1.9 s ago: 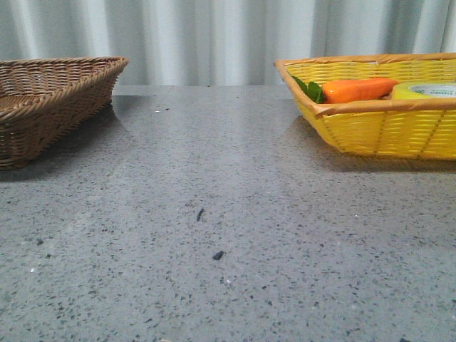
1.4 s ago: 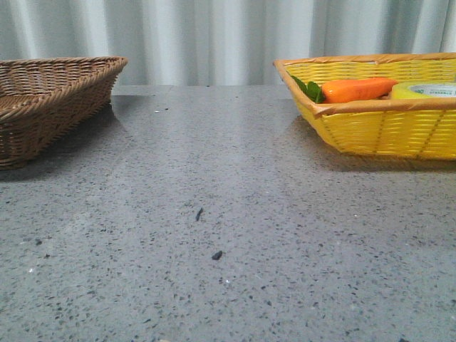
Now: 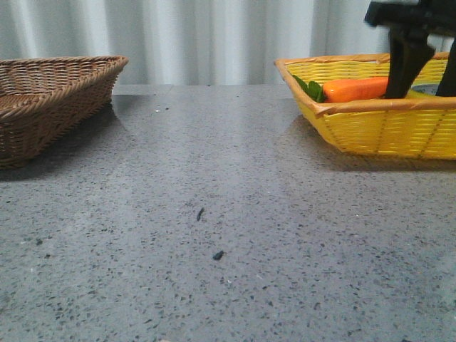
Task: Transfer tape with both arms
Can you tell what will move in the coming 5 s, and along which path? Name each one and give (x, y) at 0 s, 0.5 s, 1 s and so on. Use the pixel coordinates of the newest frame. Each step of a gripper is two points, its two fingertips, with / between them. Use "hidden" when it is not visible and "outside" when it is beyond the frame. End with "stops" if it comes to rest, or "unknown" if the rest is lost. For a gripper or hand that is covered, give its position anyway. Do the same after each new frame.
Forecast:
yellow tape roll: (433, 105) (352, 109) (271, 113) (207, 116) (207, 116) (207, 115) (208, 114) (212, 114) (210, 42) (141, 37) (56, 79)
left gripper: outside outside outside outside outside outside (156, 51)/(183, 40) (169, 84)/(190, 77) outside outside outside
right gripper: (391, 104)/(437, 105) (310, 95)/(353, 96) (230, 86)/(269, 88) (165, 78)/(202, 81) outside outside outside outside outside outside outside

